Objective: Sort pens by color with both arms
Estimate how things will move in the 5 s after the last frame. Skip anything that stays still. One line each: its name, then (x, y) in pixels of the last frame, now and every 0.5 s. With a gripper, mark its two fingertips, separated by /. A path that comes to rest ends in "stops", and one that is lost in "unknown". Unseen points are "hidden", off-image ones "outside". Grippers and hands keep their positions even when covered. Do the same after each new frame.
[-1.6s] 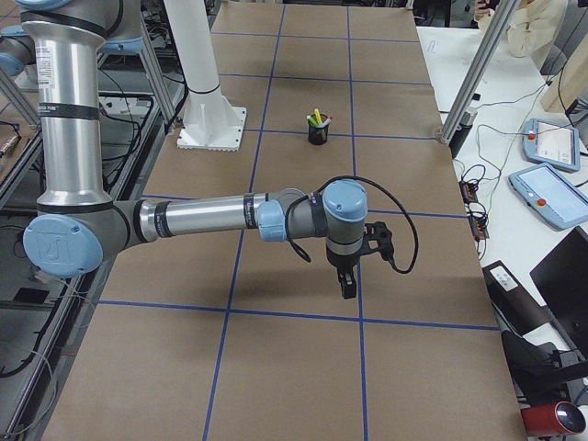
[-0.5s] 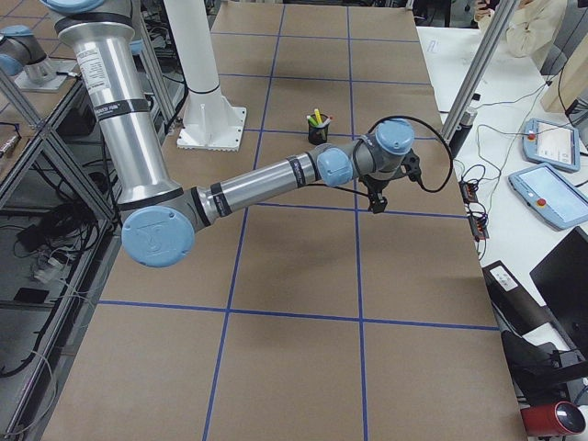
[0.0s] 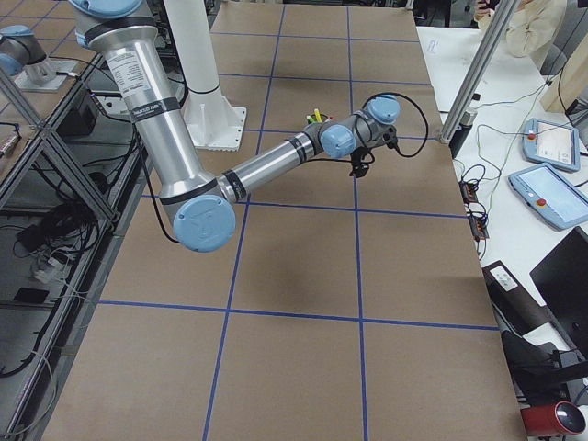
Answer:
robot's right gripper: (342, 151)/(351, 175) (328, 134)/(337, 156) (324, 119)/(330, 140) (323, 118)/(327, 138) (323, 112)/(325, 133) (321, 112)/(321, 132) (318, 114)/(318, 131) (320, 116)/(320, 129) stops

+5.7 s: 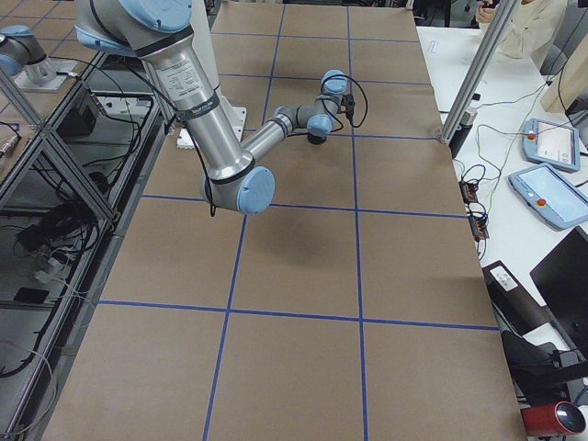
blue pen: hidden hidden hidden hidden hidden hidden hidden hidden (359, 106) (365, 111) (370, 119)
robot's right gripper: (319, 119)/(319, 128) (319, 118)/(319, 126) (319, 116)/(319, 126) (318, 115)/(319, 124) (318, 118)/(318, 123) (318, 118)/(318, 122) (318, 111)/(318, 114) (322, 100)/(322, 104) (348, 96)/(348, 100) (368, 101)/(368, 104) (367, 113)/(367, 116)

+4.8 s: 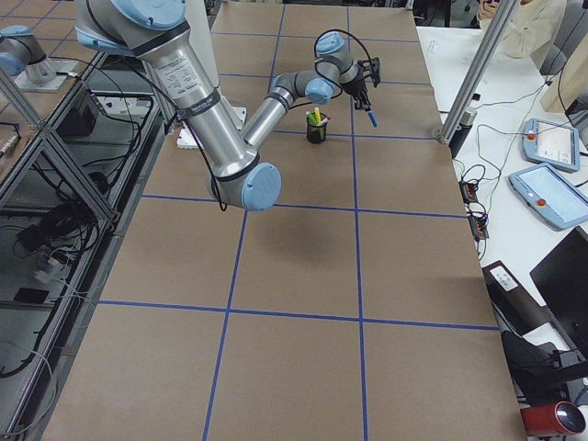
blue pen: (370, 115) (369, 124) (367, 132) (367, 134) (361, 143) (357, 149) stops
robot's left gripper: outside outside outside outside outside (364, 13)/(368, 14) (358, 41)/(361, 46) (359, 63)/(359, 71) (352, 85)/(348, 95) (339, 103)/(333, 114) (336, 110)/(330, 120)
robot's right gripper: (369, 107)/(369, 110) (364, 119)/(364, 122) (365, 123)/(365, 126) (364, 124)/(364, 129) (360, 118)/(362, 132) (368, 119)/(371, 136) (375, 121)/(379, 140) (380, 127)/(385, 147) (383, 133)/(388, 153) stops

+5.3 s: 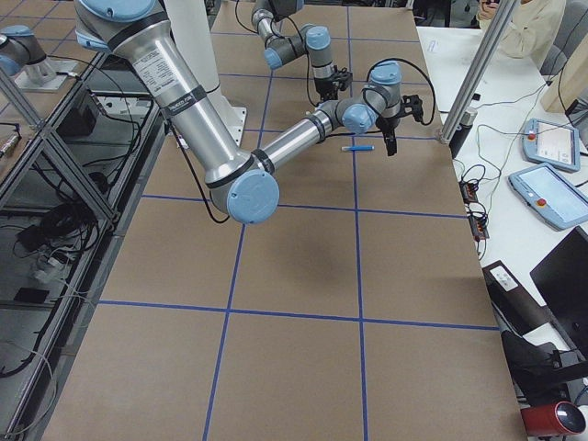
white marker with red cap: hidden hidden hidden hidden hidden (346, 96) hidden hidden hidden hidden (353, 132)
robot's left gripper: (334, 114)/(328, 121) (330, 117)/(325, 124) (328, 120)/(326, 122) (328, 117)/(326, 119) (340, 103)/(338, 105) (361, 88)/(360, 90) (378, 101)/(376, 103) (377, 110)/(376, 112) (369, 115)/(370, 117) (366, 118)/(366, 120) (363, 121)/(364, 124)

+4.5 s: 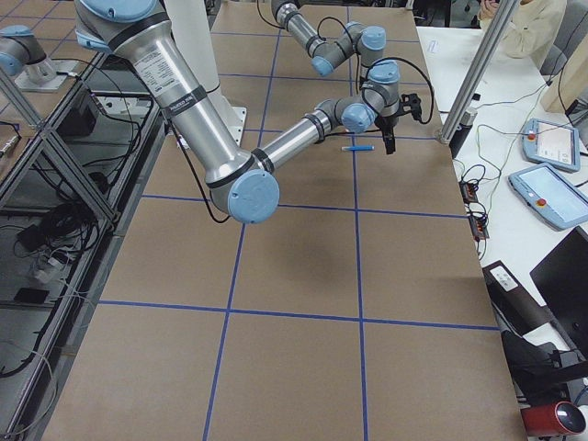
robot's left gripper: (366, 118)/(366, 120) (364, 121)/(364, 124) (361, 122)/(361, 126) (362, 115)/(361, 123) (361, 97)/(360, 103) (358, 73)/(356, 79) (356, 58)/(355, 65) stops
robot's right gripper: (384, 133)/(389, 153) (384, 133)/(389, 152) (384, 132)/(388, 152) (380, 128)/(382, 148) (362, 113)/(362, 132) (334, 98)/(332, 115) (315, 97)/(314, 111) (311, 103)/(311, 116) (312, 107)/(312, 117) stops

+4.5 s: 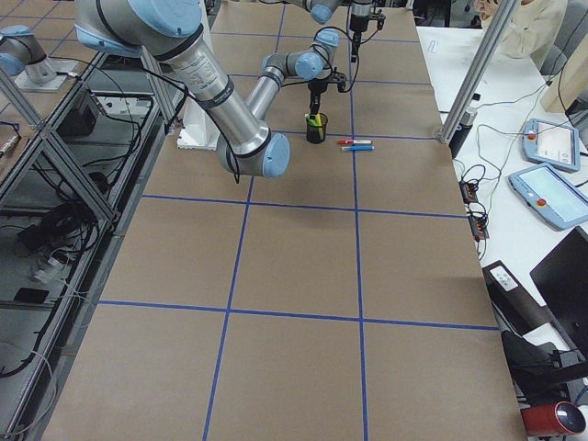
green pen: (316, 126) (316, 126) (316, 126) (316, 126) (316, 126) (314, 122) (308, 110) (309, 100) (339, 95) (364, 96) (374, 110)
robot's right gripper: (311, 108)/(311, 118) (310, 110)/(311, 119) (310, 112)/(310, 118) (308, 113)/(309, 119) (307, 115)/(308, 118) (306, 112)/(307, 115) (299, 99)/(299, 102) (295, 88)/(296, 90) (326, 82)/(327, 85) (355, 88)/(355, 90) (364, 107)/(365, 109)

